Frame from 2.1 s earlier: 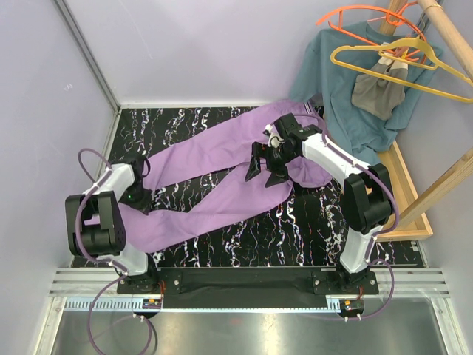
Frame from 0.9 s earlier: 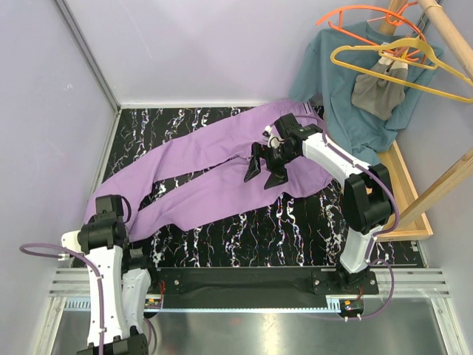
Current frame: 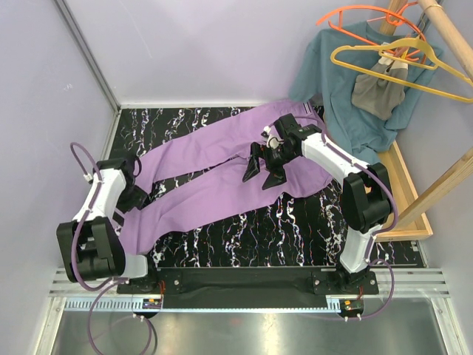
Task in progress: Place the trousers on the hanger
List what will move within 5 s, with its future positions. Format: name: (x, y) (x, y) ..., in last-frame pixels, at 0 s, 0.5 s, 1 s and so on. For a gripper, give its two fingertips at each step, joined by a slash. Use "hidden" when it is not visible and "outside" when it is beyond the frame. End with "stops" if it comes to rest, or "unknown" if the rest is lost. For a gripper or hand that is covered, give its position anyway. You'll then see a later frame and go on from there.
purple trousers: (225, 170) (223, 172) (220, 173) (216, 176) (213, 178) (211, 180) (209, 182) stops
robot's left gripper: (122, 224)/(137, 208) (125, 217)/(137, 210) (129, 216)/(131, 216) (86, 234)/(86, 234) (70, 258)/(83, 239) (116, 195)/(122, 189) (130, 196)/(133, 194) (107, 190)/(117, 182) (129, 170)/(142, 162) (152, 167)/(164, 160) (158, 166)/(169, 159)
robot's right gripper: (244, 181)/(262, 188) (244, 181)/(262, 188) (244, 181)/(262, 189) (242, 182)/(260, 190) (240, 183)/(259, 189) (264, 163)/(284, 168) (273, 141)/(289, 146) (316, 154)/(335, 162) (322, 159)/(340, 171) (310, 153)/(316, 156) (299, 155)/(318, 164)

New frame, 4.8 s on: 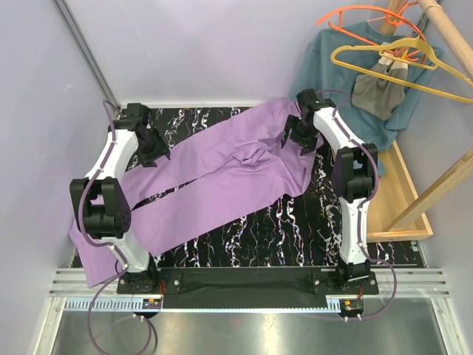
purple trousers: (205, 183) (206, 183) (206, 183) (206, 183) (206, 183) (206, 183) (210, 183) (217, 183) (216, 186) (216, 186) (216, 180)
robot's left gripper: (157, 165)/(168, 158) (158, 166)/(170, 159) (159, 166)/(170, 160) (159, 169)/(171, 163) (159, 170)/(172, 163) (160, 170)/(173, 164) (158, 169)/(172, 162) (158, 188)/(171, 179) (155, 228)/(166, 218) (172, 232)/(184, 223) (179, 211)/(192, 204)
robot's right gripper: (284, 148)/(301, 154) (309, 157)/(327, 169) (322, 154)/(334, 169) (326, 147)/(333, 162) (327, 149)/(332, 162) (328, 156)/(331, 160) (333, 158)/(333, 159) (356, 132)/(357, 133) (356, 132)/(357, 133) (350, 137)/(351, 138) (350, 135)/(351, 136)

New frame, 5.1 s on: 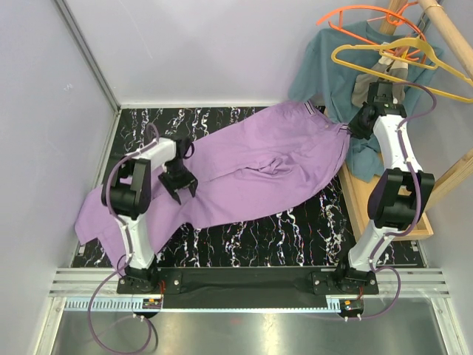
purple trousers: (216, 179) (219, 176) (220, 175) (220, 175) (222, 174) (226, 172) (235, 166) (228, 161) (224, 163) (221, 159) (221, 155)
yellow hanger: (406, 67) (406, 67) (406, 67) (406, 67) (406, 67) (406, 67) (406, 65) (406, 62) (404, 65) (411, 73) (414, 76)
robot's left gripper: (180, 203)/(192, 196) (163, 188)/(178, 179) (147, 236)/(157, 221) (162, 246)/(167, 232) (165, 236)/(165, 236) (140, 209)/(140, 209) (112, 218)/(112, 218) (95, 204)/(95, 204) (98, 195)/(98, 195) (100, 188)/(100, 188) (96, 186)/(96, 186)
robot's right gripper: (350, 134)/(351, 135) (351, 132)/(352, 133) (348, 131)/(350, 132) (347, 130)/(348, 131) (346, 132)/(348, 132) (351, 134)/(352, 135) (364, 146)/(365, 147) (341, 119)/(342, 120) (317, 121)/(318, 121) (308, 98)/(309, 98) (320, 90)/(320, 91)

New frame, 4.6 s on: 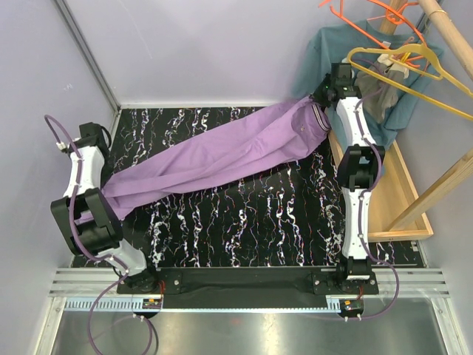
purple trousers: (220, 158) (221, 155) (221, 152) (221, 152) (221, 152) (220, 154) (220, 154) (220, 154) (220, 154) (220, 156) (225, 171)
yellow hanger: (414, 76) (413, 75) (413, 75) (410, 73) (405, 73) (411, 73) stops
robot's left gripper: (100, 187)/(100, 187) (96, 181)/(96, 181) (91, 186)/(105, 175) (106, 173)/(124, 162) (114, 187)/(130, 176) (125, 176)/(141, 166) (128, 175)/(143, 165) (139, 176)/(154, 167) (170, 172)/(182, 164) (164, 168)/(177, 161) (144, 183)/(159, 175)
robot's right gripper: (312, 97)/(313, 98) (317, 88)/(318, 89) (309, 82)/(317, 93) (301, 103)/(309, 111) (290, 103)/(299, 108) (272, 132)/(280, 136) (291, 163)/(305, 166) (289, 137)/(303, 142) (263, 130)/(266, 131) (263, 147)/(267, 148) (281, 173)/(293, 175)

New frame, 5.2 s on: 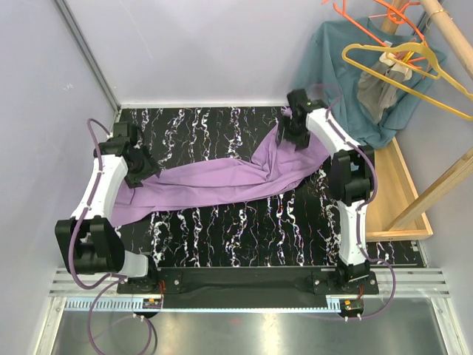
purple trousers: (228, 176) (228, 176) (225, 179) (224, 184) stops
robot's left gripper: (142, 185)/(157, 176) (141, 184)/(154, 174) (141, 202)/(152, 190) (139, 229)/(151, 217) (112, 224)/(126, 208) (122, 232)/(131, 222) (129, 230)/(133, 225) (124, 221)/(124, 221) (104, 218)/(104, 218) (101, 227)/(101, 227) (107, 234)/(107, 234)
robot's right gripper: (279, 146)/(295, 150) (293, 118)/(300, 121) (288, 127)/(298, 131) (291, 118)/(299, 123) (284, 102)/(295, 111) (268, 121)/(280, 129) (268, 121)/(279, 129) (263, 125)/(273, 133) (261, 127)/(270, 135) (280, 117)/(290, 127) (286, 112)/(300, 119)

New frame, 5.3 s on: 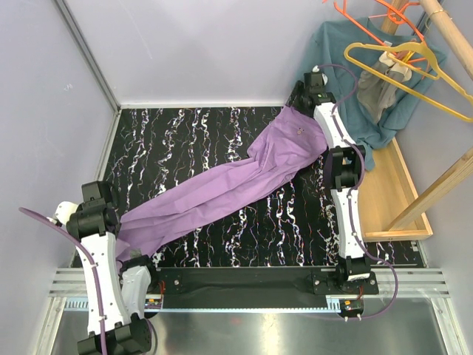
purple trousers: (225, 186) (225, 186) (225, 186) (228, 182) (231, 176) stops
teal shirt: (364, 86) (364, 86) (364, 86) (364, 86) (369, 85) (371, 85) stops
robot's left gripper: (109, 235)/(109, 235) (111, 236)/(111, 236) (111, 236)/(111, 236) (112, 237)/(112, 237) (114, 240)/(114, 240) (114, 246)/(114, 246) (106, 227)/(106, 227) (114, 233)/(114, 233) (113, 229)/(113, 229) (118, 235)/(118, 235) (115, 245)/(115, 244)
robot's right gripper: (287, 106)/(301, 112) (288, 102)/(299, 107) (290, 111)/(298, 114) (299, 109)/(299, 109) (318, 94)/(318, 94) stops

